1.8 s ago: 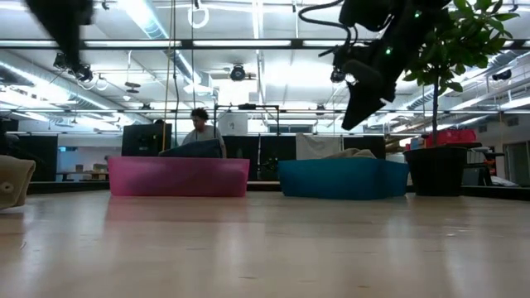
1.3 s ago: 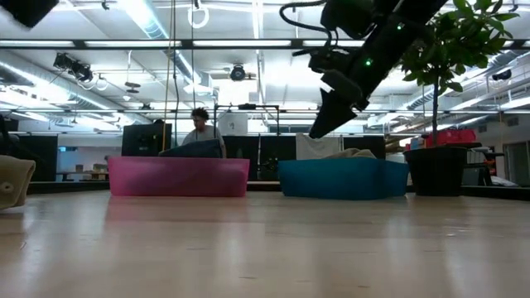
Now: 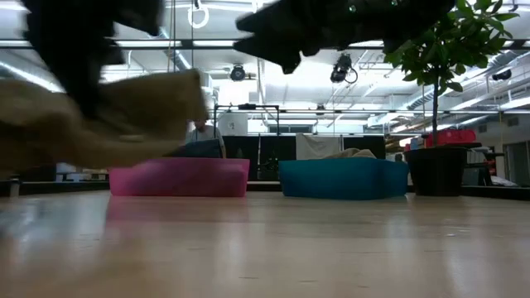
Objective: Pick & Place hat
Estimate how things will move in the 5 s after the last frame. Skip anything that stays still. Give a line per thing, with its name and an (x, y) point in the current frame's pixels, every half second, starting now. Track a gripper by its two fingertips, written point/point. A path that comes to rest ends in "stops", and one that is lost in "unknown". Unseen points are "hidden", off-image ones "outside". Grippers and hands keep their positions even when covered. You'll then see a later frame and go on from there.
tan bucket hat: (95, 123) (182, 125) (224, 126) (236, 126) (256, 127) (300, 123) (340, 116) (341, 147) (338, 152) stops
robot's left gripper: (85, 120)/(85, 120) (218, 108)/(217, 108) (227, 124)/(227, 124) (245, 115)/(245, 115) (245, 118)/(244, 118) (242, 109)/(244, 110) (239, 107)/(242, 106) stops
robot's right gripper: (241, 26)/(238, 45) (233, 78)/(234, 92) (229, 67)/(231, 82) (253, 123)/(257, 126) (264, 136)/(264, 137) (309, 98)/(310, 98) (367, 91)/(370, 91) (361, 148)/(364, 148) (352, 142)/(364, 142) (346, 100)/(355, 102) (336, 146)/(336, 146)

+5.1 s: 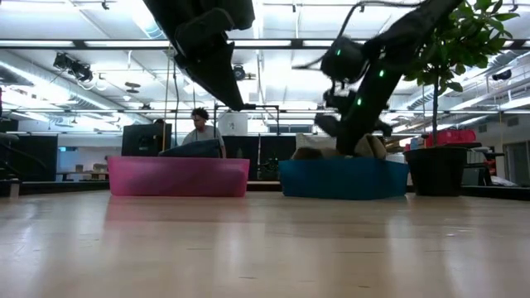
robot's left gripper: (238, 109)/(241, 109) (234, 103)/(236, 104) (203, 57)/(206, 55) (158, 28)/(159, 22) (172, 49)/(172, 38) (160, 46)/(159, 37) (153, 49)/(152, 41) (129, 45)/(126, 37) (133, 79)/(131, 72) (134, 68)/(127, 60) (133, 68)/(125, 60)
robot's right gripper: (337, 160)/(337, 160) (341, 169)/(341, 169) (346, 69)/(347, 70) (381, 42)/(382, 44) (385, 47)/(385, 47) (421, 14)/(420, 15) (423, 52)/(422, 52) (427, 54)/(426, 54) (428, 62)/(427, 62) (428, 64)/(427, 65) (428, 69)/(427, 70)

